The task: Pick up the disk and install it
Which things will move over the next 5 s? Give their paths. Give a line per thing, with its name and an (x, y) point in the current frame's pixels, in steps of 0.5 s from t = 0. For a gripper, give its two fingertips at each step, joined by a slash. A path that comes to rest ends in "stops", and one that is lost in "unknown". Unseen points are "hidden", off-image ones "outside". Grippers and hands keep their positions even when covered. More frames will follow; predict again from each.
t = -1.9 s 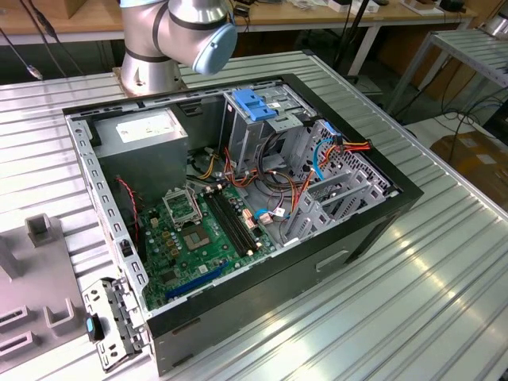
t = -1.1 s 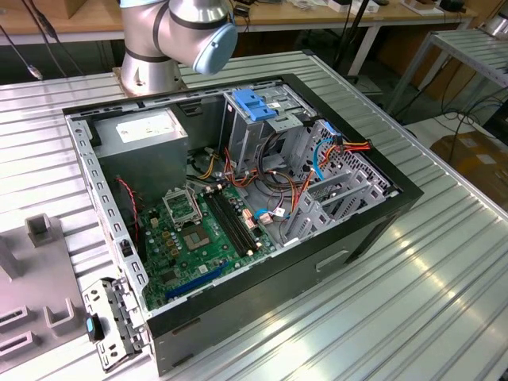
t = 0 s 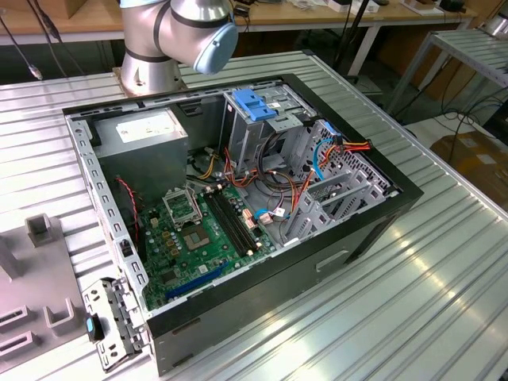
hard disk in blue caddy: hidden hidden hidden hidden hidden hidden (0, 103) (0, 99) (0, 95) (0, 87) (0, 77)

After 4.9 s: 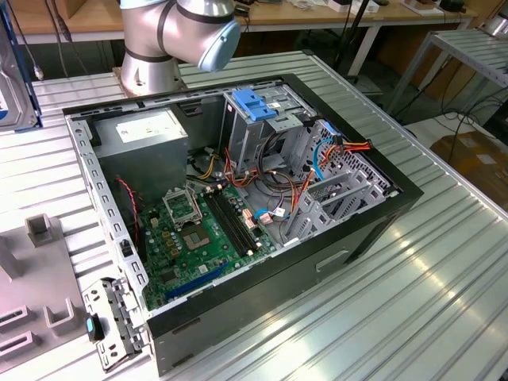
hard disk in blue caddy: (0, 78) (0, 72) (1, 67) (3, 64) (8, 62) (17, 61) (27, 61) (35, 61) (42, 60) (48, 60) (53, 60)
gripper: outside outside outside outside outside outside outside outside outside outside/(5, 43) (5, 27)/(10, 43)

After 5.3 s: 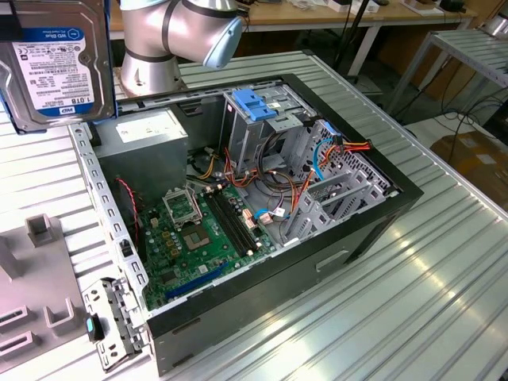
hard disk in blue caddy: (56, 60) (61, 60) (67, 59) (74, 59) (82, 59) (90, 59) (98, 59) (110, 60) (122, 62) (135, 63) (145, 65)
gripper: (9, 27)/(14, 43) (15, 27)/(21, 43) (23, 26)/(28, 42) (30, 26)/(36, 42) (37, 26)/(43, 42) (48, 27)/(54, 42) (60, 27)/(67, 42) (72, 32)/(79, 46) (89, 34)/(96, 48) (104, 35)/(112, 49) (117, 37)/(126, 50)

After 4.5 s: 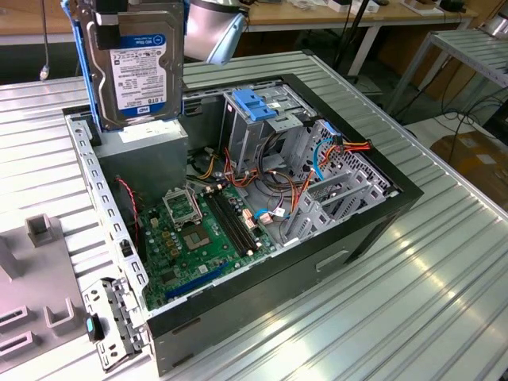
hard disk in blue caddy: (135, 63) (145, 65) (153, 68) (159, 71) (165, 75) (171, 79) (177, 83) (179, 83) stops
gripper: (104, 35)/(112, 49) (117, 37)/(126, 50) (124, 40)/(133, 53) (130, 45)/(138, 58) (137, 50)/(146, 63) (143, 52)/(152, 65) (150, 57)/(159, 71) stops

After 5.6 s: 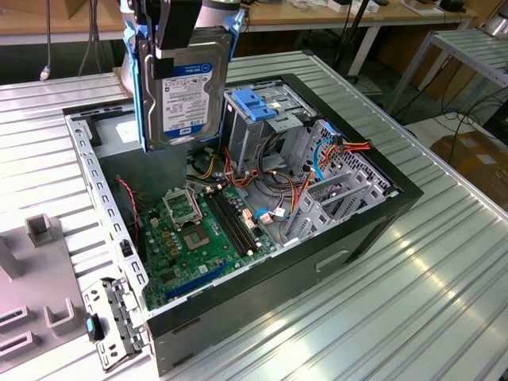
hard disk in blue caddy: (184, 90) (186, 91) (187, 92) (188, 94) (190, 96) (191, 98) (193, 100) (196, 105) (202, 111) (211, 114) (218, 116)
gripper: (156, 63)/(165, 77) (158, 65)/(167, 79) (159, 67)/(168, 81) (160, 69)/(170, 83) (162, 70)/(171, 85) (163, 72)/(173, 86) (164, 74)/(174, 88) (168, 79)/(178, 94) (174, 86)/(184, 101) (181, 90)/(192, 106) (191, 91)/(202, 106)

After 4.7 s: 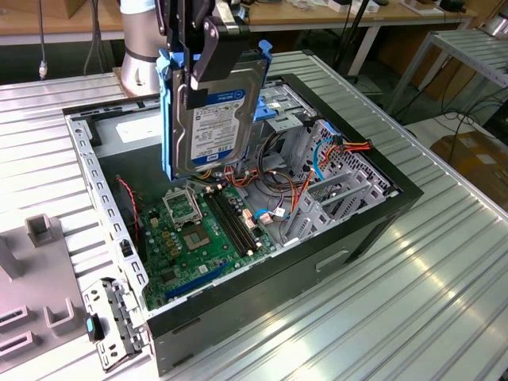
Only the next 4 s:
hard disk in blue caddy: (214, 115) (220, 116) (223, 117) (224, 117) (225, 118) (227, 119) (233, 121) (243, 119) (249, 118)
gripper: (186, 90)/(198, 106) (194, 91)/(206, 106) (197, 92)/(209, 107) (198, 92)/(210, 108) (198, 92)/(210, 108) (200, 94)/(212, 110) (206, 96)/(218, 112) (219, 94)/(231, 109) (228, 93)/(240, 108)

